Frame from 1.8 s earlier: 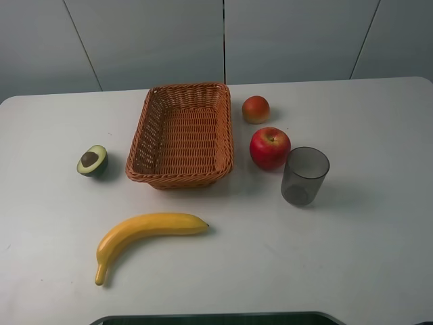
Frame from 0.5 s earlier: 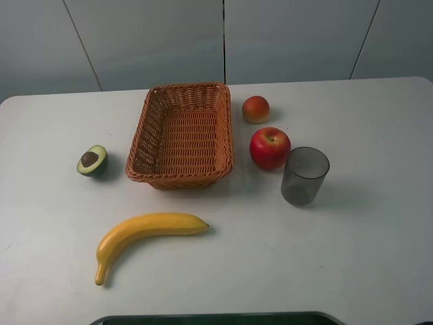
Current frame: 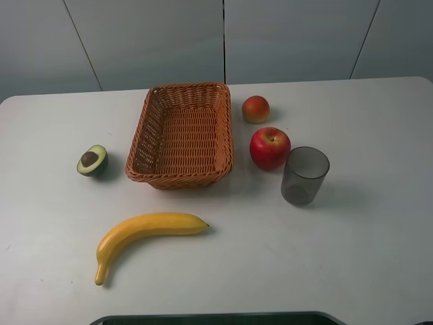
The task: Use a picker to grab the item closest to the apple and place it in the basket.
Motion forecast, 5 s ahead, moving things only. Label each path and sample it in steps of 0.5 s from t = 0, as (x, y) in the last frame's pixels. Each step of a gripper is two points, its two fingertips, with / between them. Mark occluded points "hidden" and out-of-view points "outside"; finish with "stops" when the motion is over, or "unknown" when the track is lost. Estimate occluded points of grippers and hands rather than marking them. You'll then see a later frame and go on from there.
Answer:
grey translucent cup: (305, 176) (305, 176) (305, 176) (305, 176) (305, 176) (305, 176) (305, 175) (302, 175) (300, 173) (304, 163) (260, 122)
black robot gripper: outside (391, 146)/(419, 125) (319, 171)/(366, 147) (266, 172)/(323, 156) (258, 182)/(312, 166) (256, 189)/(308, 173) (258, 193)/(301, 180) (270, 192)/(291, 185) (279, 186)/(287, 184) (282, 176)/(289, 174) (237, 136)/(244, 133)

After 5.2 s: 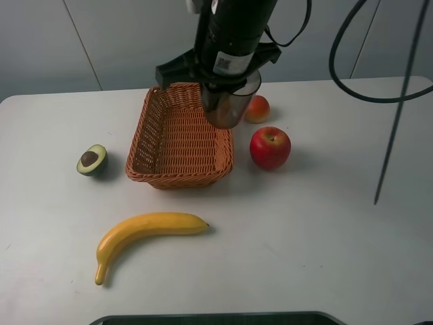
grey translucent cup: (231, 99) (171, 93) (173, 105) (169, 123) (164, 123) stops
black robot gripper: (208, 112)/(216, 110) (151, 110)/(158, 106) (153, 123)/(165, 118) (144, 138)/(183, 120) (138, 114)/(188, 89) (168, 90)/(224, 66) (272, 93)/(317, 71) (378, 98)/(412, 76) outside outside outside

